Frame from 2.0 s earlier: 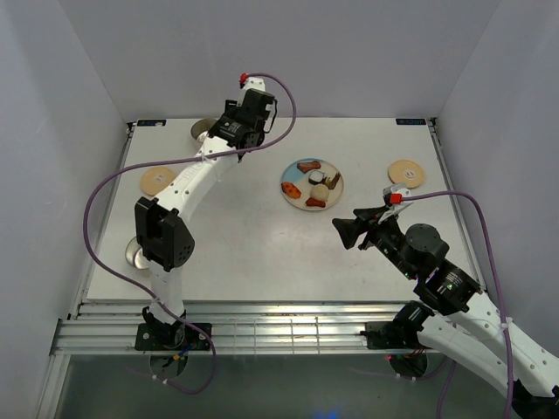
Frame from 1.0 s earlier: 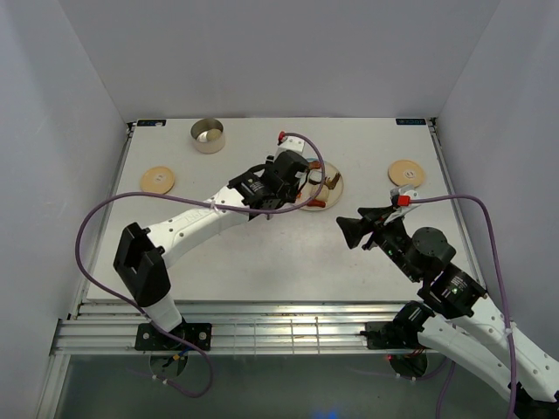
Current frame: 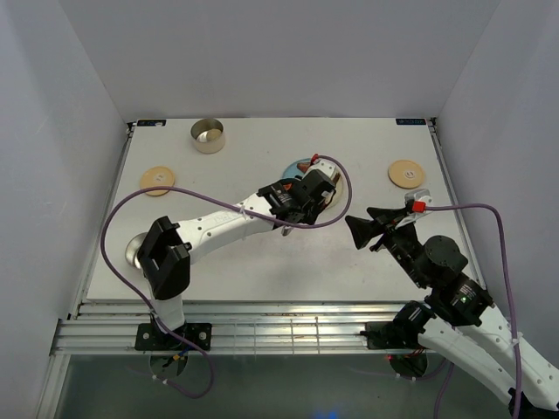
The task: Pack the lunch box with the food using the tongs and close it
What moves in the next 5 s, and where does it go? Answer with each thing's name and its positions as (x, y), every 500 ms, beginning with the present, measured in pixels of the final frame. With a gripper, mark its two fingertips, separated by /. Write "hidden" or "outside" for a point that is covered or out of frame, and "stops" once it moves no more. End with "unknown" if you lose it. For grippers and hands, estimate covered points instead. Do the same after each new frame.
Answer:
metal tongs: (304, 208) (308, 210) (308, 210) (308, 209) (309, 209) (309, 210) (309, 211) (309, 212) (309, 212) (306, 202) (252, 152)
robot's left gripper: (296, 206)/(309, 212) (301, 207)/(314, 214) (299, 205)/(313, 213) (299, 205)/(314, 212) (299, 204)/(315, 212) (301, 203)/(317, 211) (301, 205)/(316, 213) (300, 208)/(315, 215) (301, 208)/(312, 214) (295, 196)/(306, 200) (245, 140)/(256, 140)

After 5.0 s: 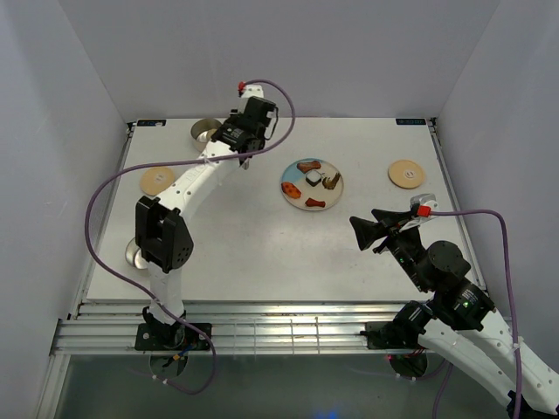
metal tongs: (249, 148) (219, 142) (212, 144) (211, 147) (212, 150) (225, 148) (263, 172) (283, 192) (291, 192) (301, 197) (312, 199)
robot's left gripper: (238, 139)/(250, 139) (208, 139)/(218, 138) (201, 142)/(214, 141) (203, 150)/(217, 149) (202, 151)/(218, 149) (199, 138)/(217, 136) (256, 169)/(274, 171) (276, 183)/(294, 189) (283, 185)/(301, 192) (297, 191)/(313, 200) (308, 194)/(322, 203)

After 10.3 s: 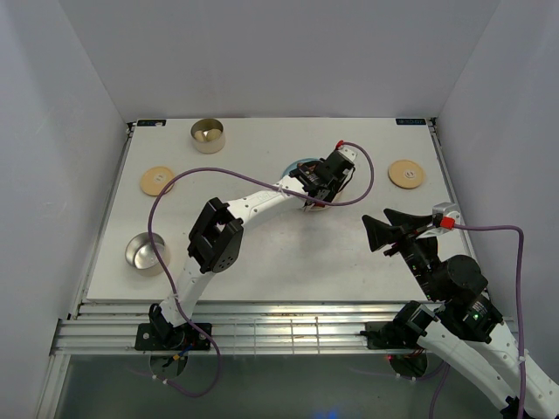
metal tongs: (321, 189) (321, 189) (321, 190) (321, 193) (321, 196) (321, 193) (321, 191) (309, 178) (252, 151) (207, 138) (209, 144)
robot's left gripper: (314, 186)/(325, 193) (315, 186)/(326, 192) (315, 187)/(326, 194) (315, 189)/(325, 196) (314, 193)/(324, 199) (317, 195)/(322, 198) (317, 191)/(322, 194) (310, 176)/(315, 179) (237, 135)/(243, 136) (195, 128)/(201, 128) (207, 141)/(212, 140)

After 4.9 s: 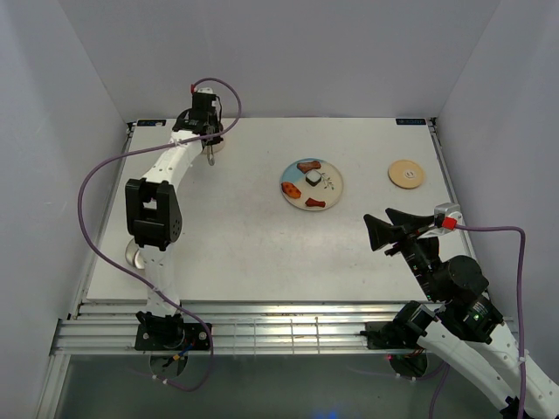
metal tongs: (209, 143) (210, 147) (210, 150) (210, 148) (212, 145) (229, 147) (266, 167) (287, 204) (284, 211) (291, 214) (294, 216)
robot's left gripper: (207, 139)/(212, 138) (208, 144)/(213, 144) (209, 146)/(213, 145) (207, 150)/(216, 150) (206, 146)/(220, 145) (224, 141)/(239, 142) (272, 167)/(288, 172) (278, 201)/(294, 208) (281, 207)/(296, 214) (285, 212)/(300, 220) (286, 214)/(300, 223)

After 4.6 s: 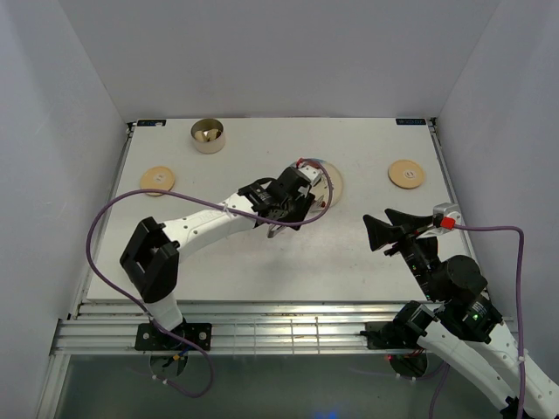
metal tongs: (292, 215) (294, 216) (295, 214) (295, 214) (295, 216) (295, 217) (297, 211) (297, 205) (293, 194) (264, 164) (220, 144)
robot's left gripper: (285, 213)/(300, 221) (286, 214)/(300, 223) (290, 212)/(301, 219) (289, 212)/(301, 220) (290, 212)/(301, 221) (290, 215)/(300, 222) (294, 209)/(302, 214) (291, 207)/(298, 212) (290, 194)/(298, 198) (257, 158)/(266, 159) (211, 142)/(219, 142)

